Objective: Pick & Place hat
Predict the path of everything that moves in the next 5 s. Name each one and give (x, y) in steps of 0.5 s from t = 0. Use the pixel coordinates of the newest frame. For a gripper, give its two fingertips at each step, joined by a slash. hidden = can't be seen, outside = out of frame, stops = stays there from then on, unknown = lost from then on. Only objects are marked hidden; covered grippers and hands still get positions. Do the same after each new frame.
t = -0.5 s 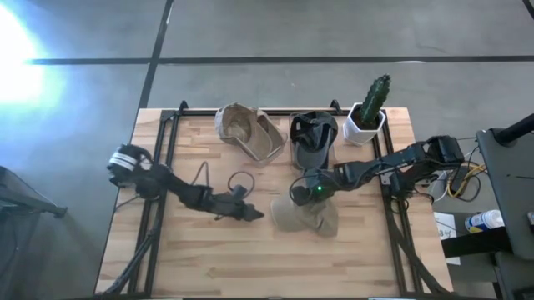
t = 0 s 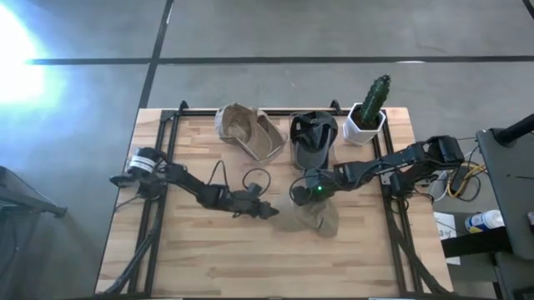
khaki baseball cap: (306, 216) (307, 215) (307, 214) (277, 158) (247, 112) (260, 128) (257, 135) stops
robot's left gripper: (275, 208)/(279, 209) (288, 208)/(292, 211) (288, 210)/(288, 210) (257, 172)/(257, 172) (230, 130)/(230, 130) (236, 136)/(236, 136) (240, 152)/(240, 152) (244, 153)/(244, 158) (239, 150)/(240, 158) (235, 157)/(235, 165) (210, 161)/(208, 168)
robot's right gripper: (294, 200)/(301, 199) (294, 202)/(301, 200) (294, 204)/(299, 201) (306, 181)/(311, 178) (306, 176)/(311, 173) (302, 186)/(308, 184) (302, 186)/(308, 184) (302, 186)/(308, 184) (298, 185)/(302, 181) (295, 174)/(297, 168) (312, 157)/(312, 151)

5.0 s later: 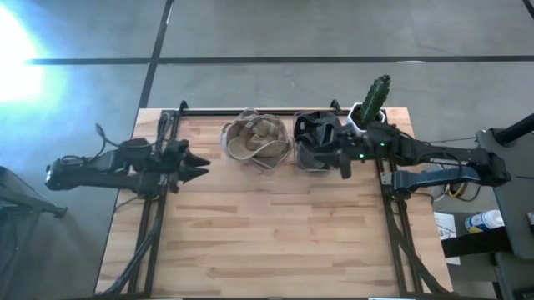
robot's left gripper: (210, 161)/(208, 168) (197, 168)/(196, 175) (208, 175)/(207, 181) (210, 178)/(210, 184) (211, 176)/(210, 184) stops
robot's right gripper: (312, 157)/(312, 151) (332, 165)/(330, 159) (336, 171)/(333, 165) (330, 183)/(330, 178) (330, 184)/(330, 178) (330, 184)/(330, 178) (330, 184)/(330, 178) (332, 182)/(331, 175) (339, 183)/(337, 172) stops

